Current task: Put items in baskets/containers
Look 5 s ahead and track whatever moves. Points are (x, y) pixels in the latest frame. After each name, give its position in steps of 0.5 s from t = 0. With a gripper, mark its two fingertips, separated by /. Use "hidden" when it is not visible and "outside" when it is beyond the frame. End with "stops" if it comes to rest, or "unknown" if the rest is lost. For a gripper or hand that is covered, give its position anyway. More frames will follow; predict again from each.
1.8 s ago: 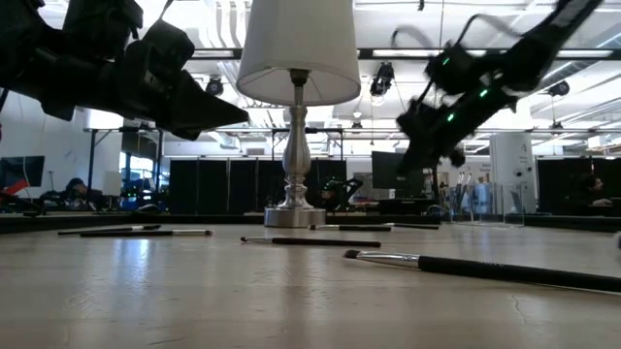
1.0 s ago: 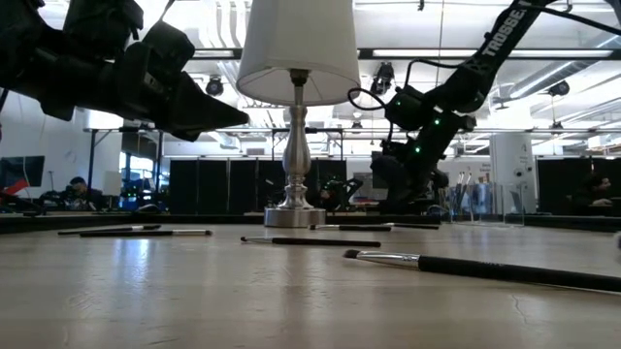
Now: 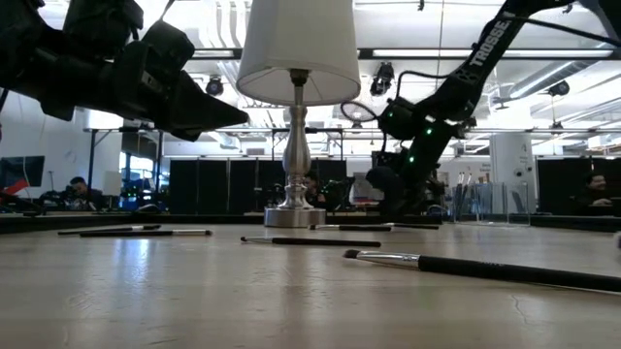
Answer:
robot's right gripper: (384, 220)/(392, 220) (387, 228)/(391, 227) (390, 215)/(390, 215) (410, 164)/(410, 164) (432, 152)/(432, 152) (397, 194)/(402, 194) (380, 222)/(387, 222) (377, 217)/(382, 218) (379, 226)/(384, 227) (384, 227)/(384, 227) (384, 213)/(384, 213)

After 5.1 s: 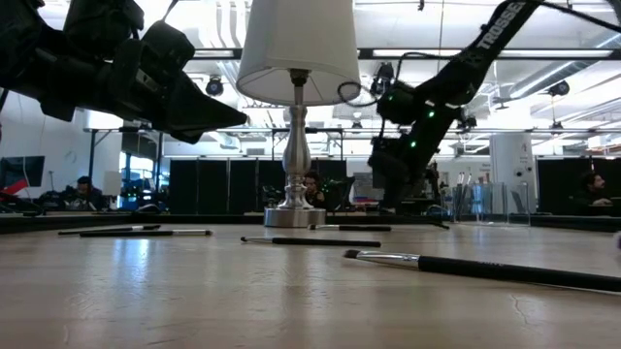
slim black makeup brush: (415, 219) (427, 187) (460, 154) (474, 164) (466, 189) (463, 197) stops
robot's left gripper: (242, 120)/(242, 120) (242, 119)/(242, 119) (242, 119)/(242, 119) (242, 118)/(242, 118) (242, 119)/(242, 119) (241, 119)/(241, 119) (240, 127)/(240, 127) (194, 184)/(194, 184) (191, 201)/(191, 201) (186, 217)/(186, 218) (187, 241)/(186, 243)
robot's right gripper: (384, 207)/(384, 207) (406, 162)/(406, 162) (453, 115)/(453, 115) (469, 131)/(469, 131) (466, 167)/(466, 167) (475, 177)/(476, 177) (462, 163)/(470, 162) (441, 137)/(442, 137) (438, 116)/(438, 117) (438, 118)/(438, 118) (437, 122)/(438, 122)

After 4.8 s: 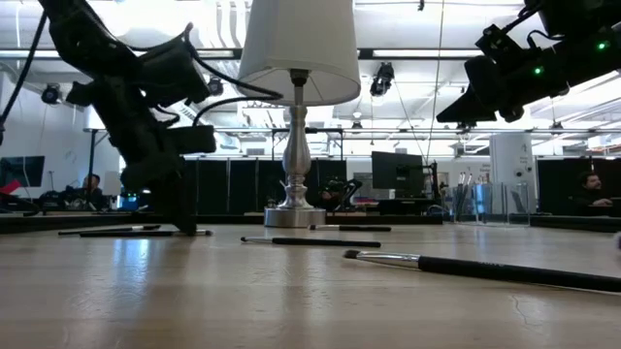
black brush with silver ferrule: (146, 234) (147, 234) (164, 235) (179, 236) stops
robot's left gripper: (189, 232)/(189, 234) (179, 256)/(179, 257) (210, 203)/(210, 203) (192, 216)/(192, 216) (186, 235)/(186, 235) (190, 224)/(190, 224) (184, 231)/(184, 231) (198, 216)/(198, 216) (222, 197)/(222, 197) (238, 223)/(235, 225) (243, 245)/(240, 248)
robot's right gripper: (437, 120)/(438, 120) (437, 122)/(437, 122) (437, 125)/(437, 125) (436, 125)/(437, 125) (435, 124)/(435, 124) (435, 124)/(435, 124) (435, 124)/(435, 124) (435, 124)/(435, 124) (421, 127)/(421, 127) (398, 138)/(398, 138) (397, 137)/(397, 137)

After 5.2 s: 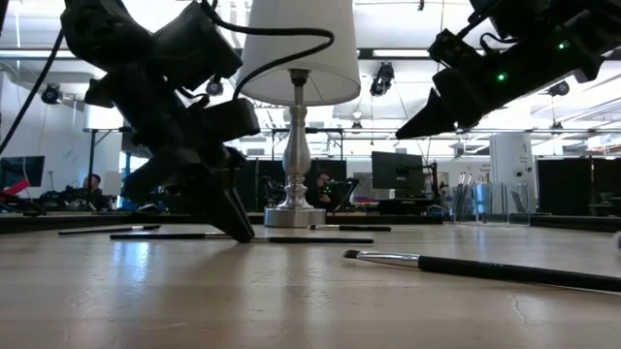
small-tipped black makeup brush: (306, 240) (307, 237) (308, 233) (309, 230) (311, 217) (310, 147) (293, 44) (287, 15) (284, 36) (282, 92) (285, 94)
robot's left gripper: (236, 245)/(236, 245) (243, 226)/(243, 226) (245, 225)/(245, 225) (246, 224)/(246, 224) (257, 195)/(257, 195) (247, 104)/(245, 98) (262, 32)/(260, 24) (284, 2)/outside outside (291, 101)/(291, 101) (295, 104)/(295, 104)
robot's right gripper: (397, 137)/(397, 137) (380, 165)/(380, 167) (347, 213)/(348, 217) (348, 239)/(349, 240) (350, 239)/(350, 239) (343, 166)/(343, 166) (306, 62)/(307, 63) (298, 35)/(298, 35) (298, 34)/(298, 35) (314, 59)/(319, 69) (285, 48)/(290, 57)

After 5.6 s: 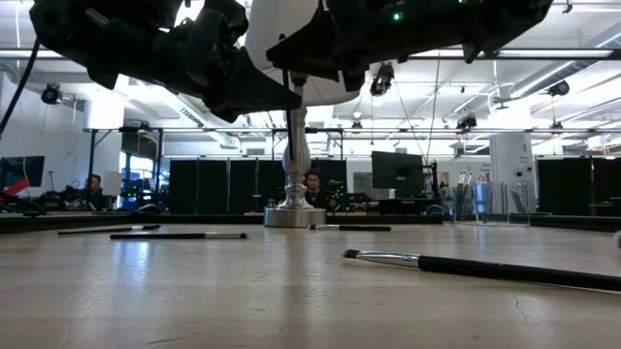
small-tipped black makeup brush: (287, 97) (341, 101) (408, 106) (461, 155) (470, 184) (471, 193) (474, 194) stops
robot's left gripper: (295, 104)/(295, 104) (293, 105)/(294, 102) (268, 82)/(268, 78) (265, 82)/(264, 80) (265, 82)/(264, 81) (265, 83)/(264, 81) (263, 89)/(263, 87) (261, 96)/(261, 95) (203, 178)/(203, 178) (215, 184)/(215, 182) (235, 217)/(234, 219)
robot's right gripper: (270, 56)/(274, 62) (280, 58)/(280, 59) (398, 83)/(398, 83) (458, 132)/(459, 132) (464, 165)/(465, 165) (457, 169)/(465, 170) (464, 157)/(465, 157) (458, 143)/(458, 143) (442, 133)/(442, 133) (426, 133)/(426, 133) (412, 136)/(412, 136)

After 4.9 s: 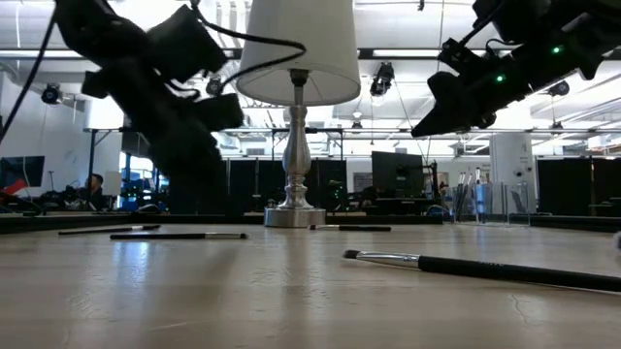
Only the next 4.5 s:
black brush with silver ferrule: (179, 236) (179, 236) (179, 231) (180, 229) (182, 238) (182, 238) (182, 238) (211, 218) (249, 184) (272, 154)
robot's left gripper: (232, 212)/(232, 213) (231, 236)/(230, 238) (221, 244)/(221, 245) (252, 173)/(252, 173) (242, 196)/(242, 196) (252, 227)/(250, 228) (249, 236)/(248, 237) (264, 208)/(264, 208) (304, 116)/(304, 116) (309, 92)/(309, 92)
robot's right gripper: (412, 135)/(413, 135) (412, 134)/(412, 134) (411, 133)/(412, 133) (413, 140)/(413, 140) (413, 141)/(413, 141) (412, 138)/(412, 138) (412, 139)/(412, 139) (414, 142)/(415, 142) (407, 121)/(407, 122) (335, 127)/(337, 133)

